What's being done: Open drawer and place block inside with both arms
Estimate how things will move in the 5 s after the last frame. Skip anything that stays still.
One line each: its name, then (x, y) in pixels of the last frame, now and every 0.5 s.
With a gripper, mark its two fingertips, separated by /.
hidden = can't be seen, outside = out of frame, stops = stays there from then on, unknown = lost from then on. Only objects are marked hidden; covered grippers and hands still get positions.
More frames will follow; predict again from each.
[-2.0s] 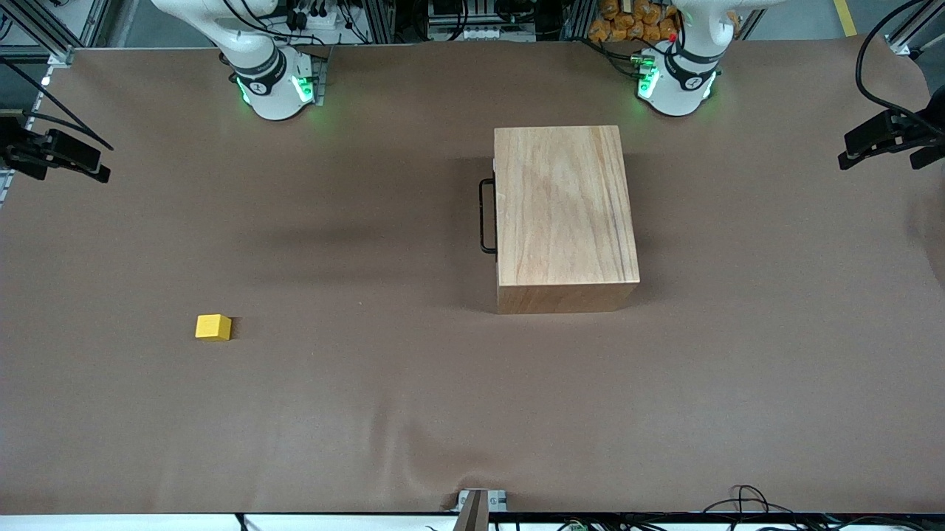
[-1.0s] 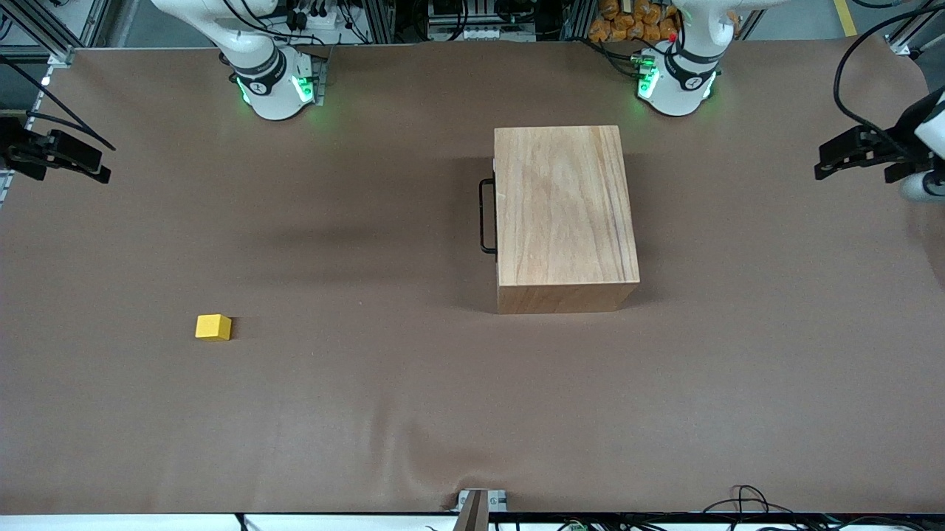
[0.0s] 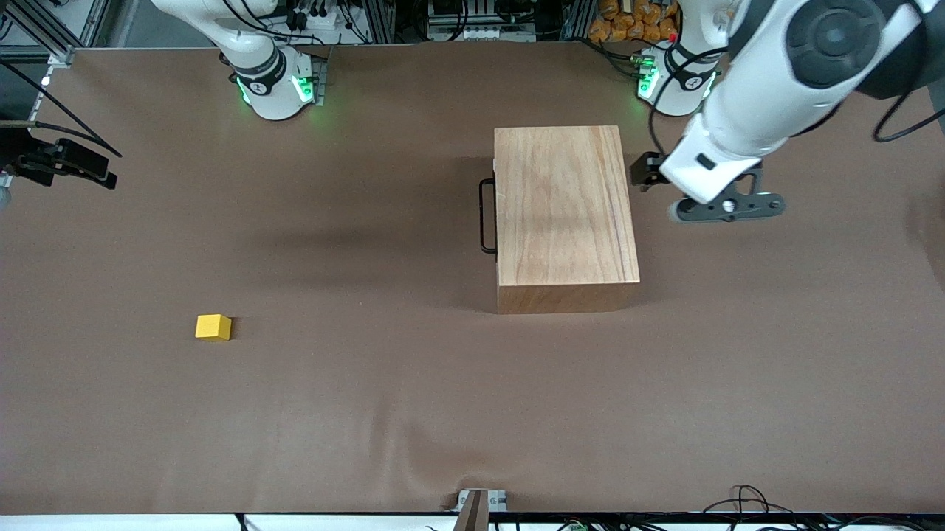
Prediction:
robot's left gripper: (643, 187)/(701, 183) (552, 187)/(605, 177) (483, 187)/(532, 177) (447, 183)/(492, 174) (432, 205)/(476, 201) (432, 207)/(475, 205) (439, 212)/(480, 209) (443, 215)/(484, 213) (444, 217)/(484, 214) (439, 218)/(479, 215) (426, 215)/(466, 213)
robot's right gripper: (54, 181)/(113, 183) (60, 190)/(118, 192) (77, 196)/(134, 196) (80, 196)/(137, 196) (59, 194)/(115, 198) (56, 195)/(112, 199) (60, 197)/(115, 201) (62, 199)/(117, 203) stops

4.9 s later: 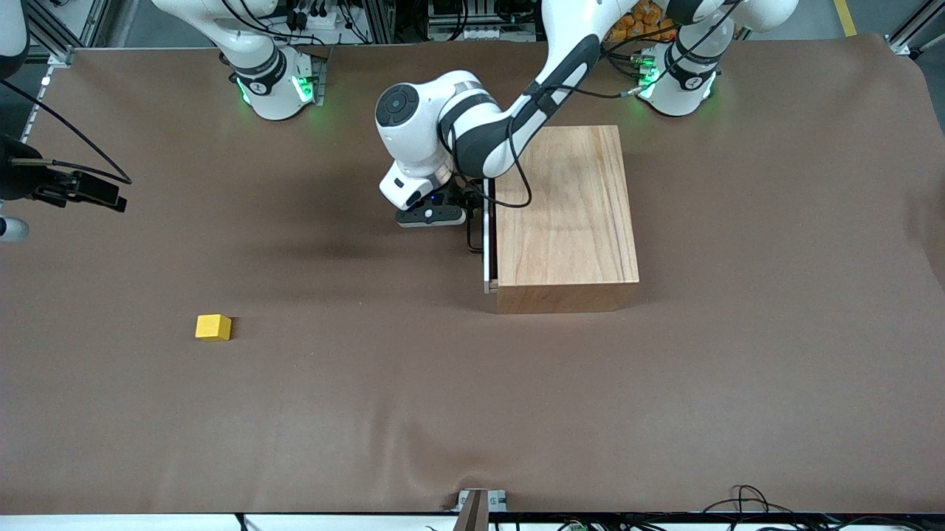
yellow block: (213, 327) (213, 327) (213, 327) (213, 327) (213, 327) (213, 327) (213, 327) (212, 327) (203, 326) (159, 263) (251, 239)
wooden drawer with black handle: (540, 218) (526, 218) (512, 218) (499, 218) (492, 218) stops
robot's left gripper: (429, 215)/(469, 213) (413, 213)/(453, 212) (399, 208)/(440, 209) (386, 205)/(427, 207) (380, 200)/(421, 204) (363, 189)/(405, 194) (361, 193)/(407, 196) (398, 202)/(448, 205) (457, 217)/(512, 218) (526, 241)/(584, 247) (619, 252)/(677, 266)
robot's right gripper: (68, 202)/(122, 206) (68, 202)/(122, 207) (71, 213)/(125, 217) (92, 244)/(142, 249) (129, 295)/(175, 287) (146, 311)/(184, 299) (174, 324)/(211, 320) (194, 326)/(226, 324) (188, 324)/(209, 323) (138, 261)/(164, 256) (202, 238)/(228, 226)

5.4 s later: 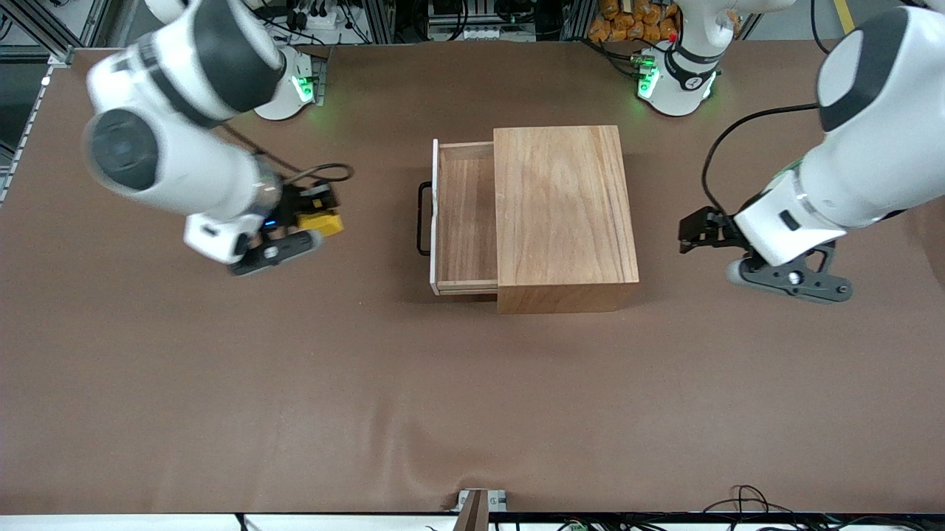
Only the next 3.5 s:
yellow block: (320, 221) (423, 201) (465, 212) (469, 220) stops
robot's left gripper: (684, 248)/(742, 261) (729, 211)/(789, 221) (766, 152)/(833, 158) (828, 151)/(897, 155) (843, 169)/(911, 170) (839, 169)/(905, 164) stops
robot's right gripper: (305, 220)/(333, 209) (418, 200)/(446, 195) (452, 211)/(478, 208) (453, 219)/(483, 217) (425, 214)/(470, 213) (292, 228)/(341, 220) (134, 213)/(183, 206) (77, 181)/(139, 176)

